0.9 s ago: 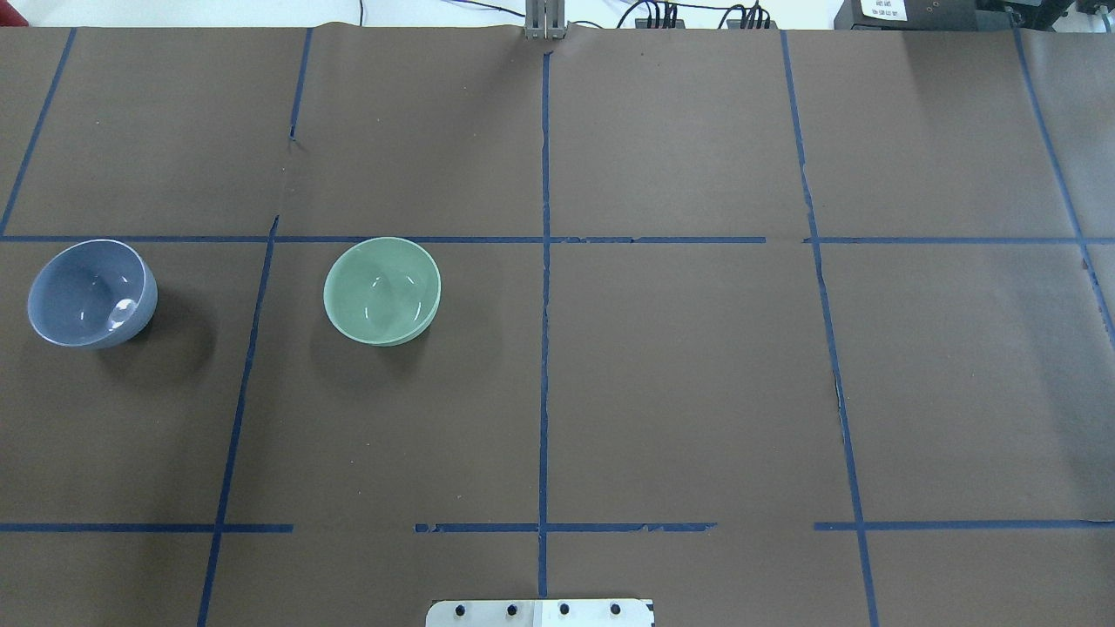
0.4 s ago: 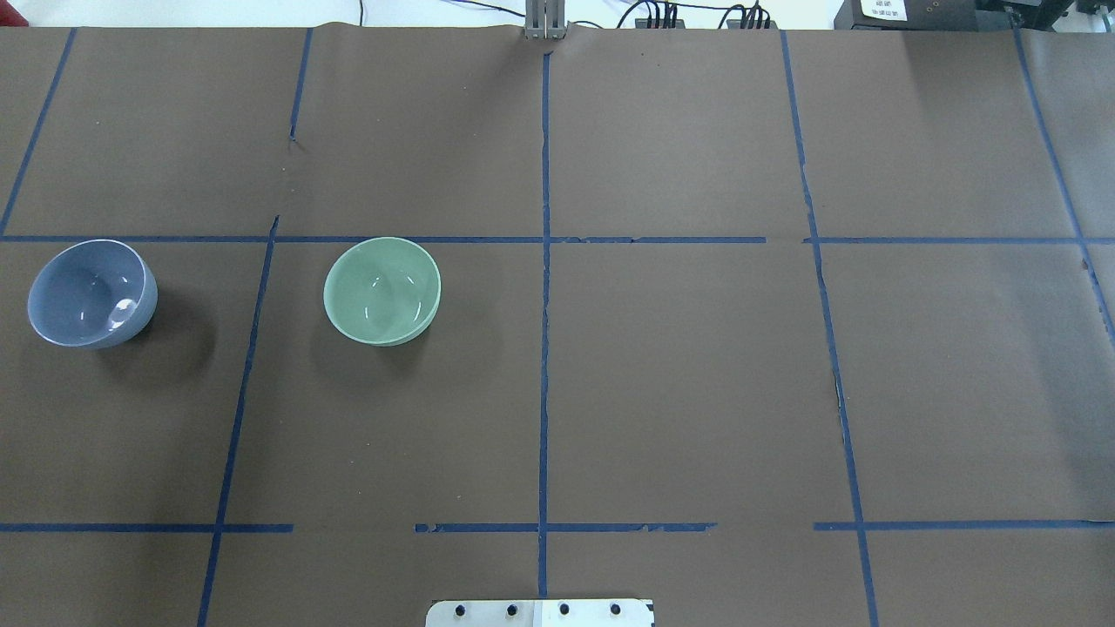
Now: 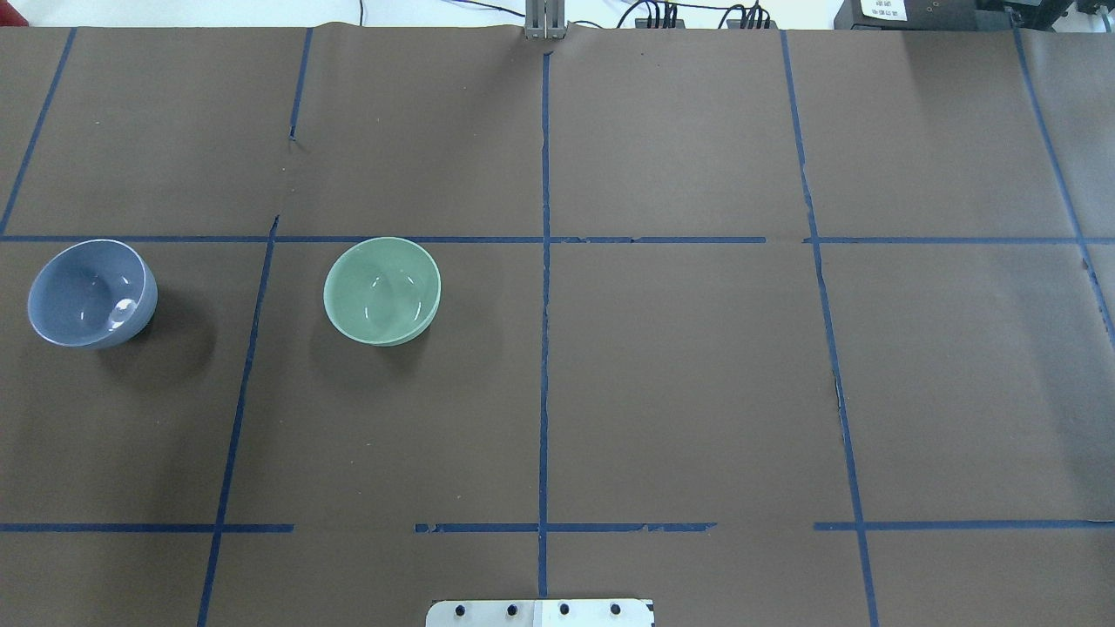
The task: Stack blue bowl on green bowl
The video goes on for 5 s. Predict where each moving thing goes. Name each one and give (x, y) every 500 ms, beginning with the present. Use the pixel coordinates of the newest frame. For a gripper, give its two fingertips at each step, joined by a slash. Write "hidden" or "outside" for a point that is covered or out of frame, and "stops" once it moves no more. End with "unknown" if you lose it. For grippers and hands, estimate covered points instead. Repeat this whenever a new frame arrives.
blue bowl: (92, 294) (92, 294) (92, 294) (92, 294) (95, 293) (119, 276) (164, 238) (260, 233) (354, 260) (372, 267) (380, 283)
robot's left gripper: outside outside outside/(35, 270) (0, 279)/(55, 279) (27, 285)/(48, 285) (53, 295)/(55, 295) (78, 265)/(81, 265) (202, 246)/(205, 244) (299, 285)/(302, 284) (314, 288)/(316, 287) (323, 307)/(325, 306)

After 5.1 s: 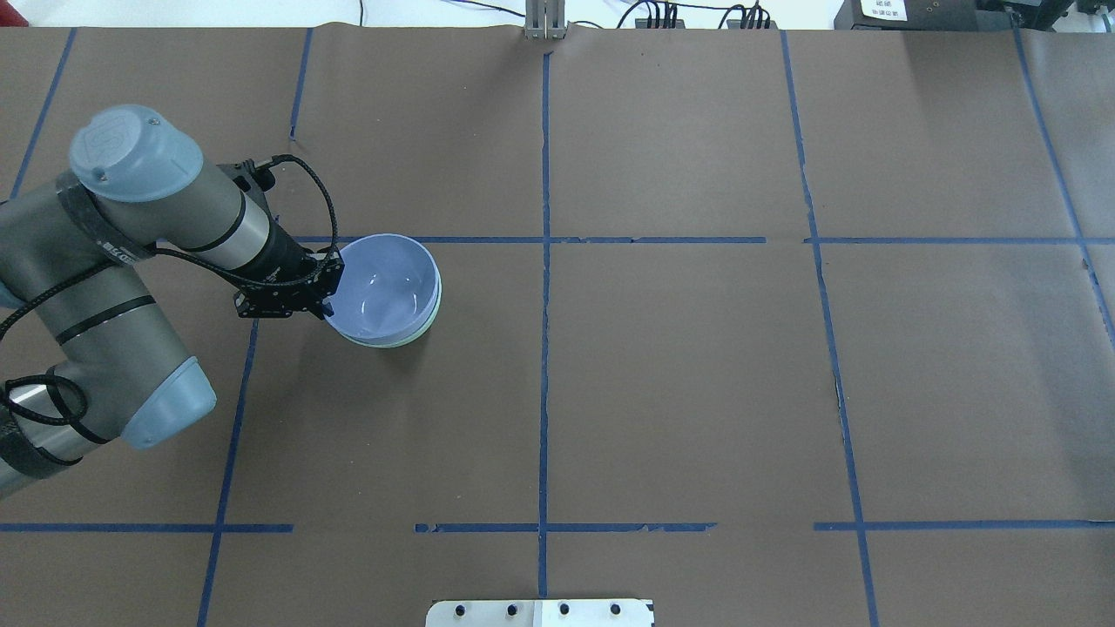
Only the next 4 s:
robot's left gripper: (324, 310)/(327, 309) (312, 317)/(337, 305) (231, 295)/(299, 274) (44, 267)/(113, 273) outside outside outside stops

